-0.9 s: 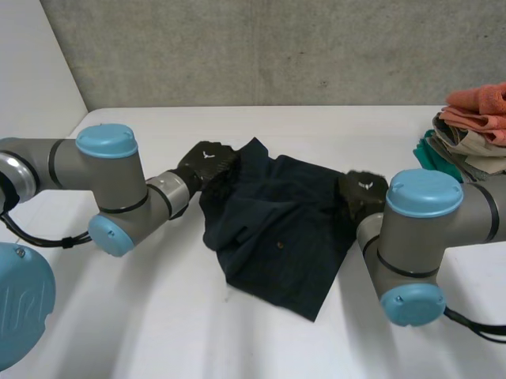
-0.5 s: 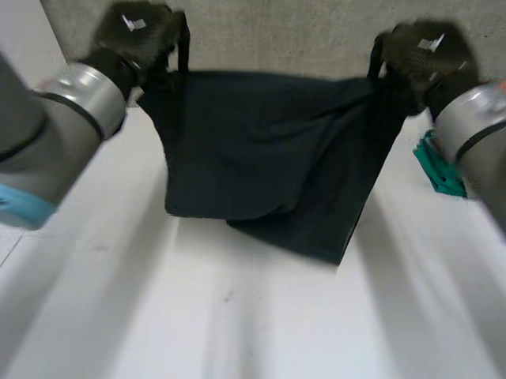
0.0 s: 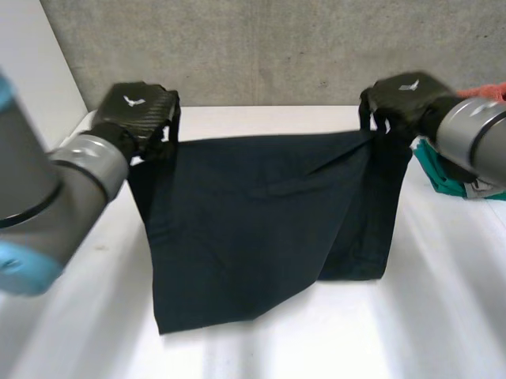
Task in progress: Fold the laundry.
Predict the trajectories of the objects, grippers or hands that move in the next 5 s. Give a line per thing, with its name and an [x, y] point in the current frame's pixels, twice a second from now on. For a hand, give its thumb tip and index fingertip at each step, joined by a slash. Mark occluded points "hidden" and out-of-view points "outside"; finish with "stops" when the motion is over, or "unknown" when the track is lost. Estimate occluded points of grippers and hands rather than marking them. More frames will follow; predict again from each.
dark navy shorts: [265, 217] [352, 67] [338, 99] [324, 131] [310, 153] [285, 162] [274, 184] [278, 100] [266, 201] stops
left robot hand: [164, 156]/[173, 144] outside outside outside [244, 199]/[237, 153] [158, 130]/[163, 107] [172, 138]/[180, 118] [170, 99]/[177, 77] [176, 225]/[183, 201] [172, 261]/[181, 233] [168, 227]/[173, 205]
right robot hand: [379, 141]/[366, 130] outside outside outside [310, 81]/[293, 52] [383, 96]/[369, 81] [367, 143]/[357, 127] [364, 91]/[356, 69] [340, 233]/[332, 212] [340, 235]/[332, 212] [361, 271]/[352, 215]

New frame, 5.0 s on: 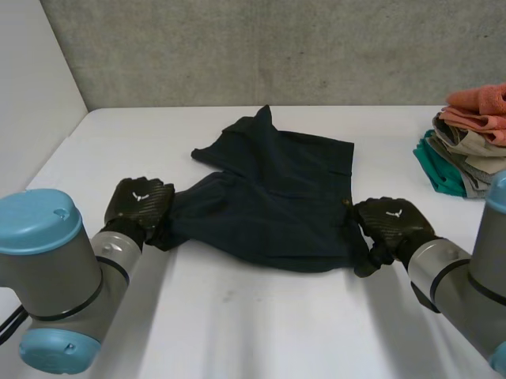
dark navy shorts: [270, 201] [270, 197] [273, 280] [274, 230] [275, 209] [275, 213] [275, 220] [275, 226] [277, 229] [283, 223] [307, 170]
left robot hand: [168, 227]/[173, 205] [168, 221]/[175, 197] [190, 347]/[188, 320] [210, 204]/[220, 161] [203, 171]/[222, 109] [189, 178]/[207, 103] [182, 161]/[192, 79] [193, 159]/[199, 77] [253, 214]/[267, 154] [237, 233]/[249, 178] [246, 197]/[270, 126]
right robot hand: [361, 271]/[352, 215] [344, 246]/[334, 220] [381, 312]/[368, 288] [363, 199]/[351, 165] [361, 214]/[350, 171] [339, 250]/[318, 199] [298, 243]/[259, 185] [278, 233]/[232, 169] [330, 221]/[311, 156] [326, 227]/[308, 170] [340, 168]/[328, 119]

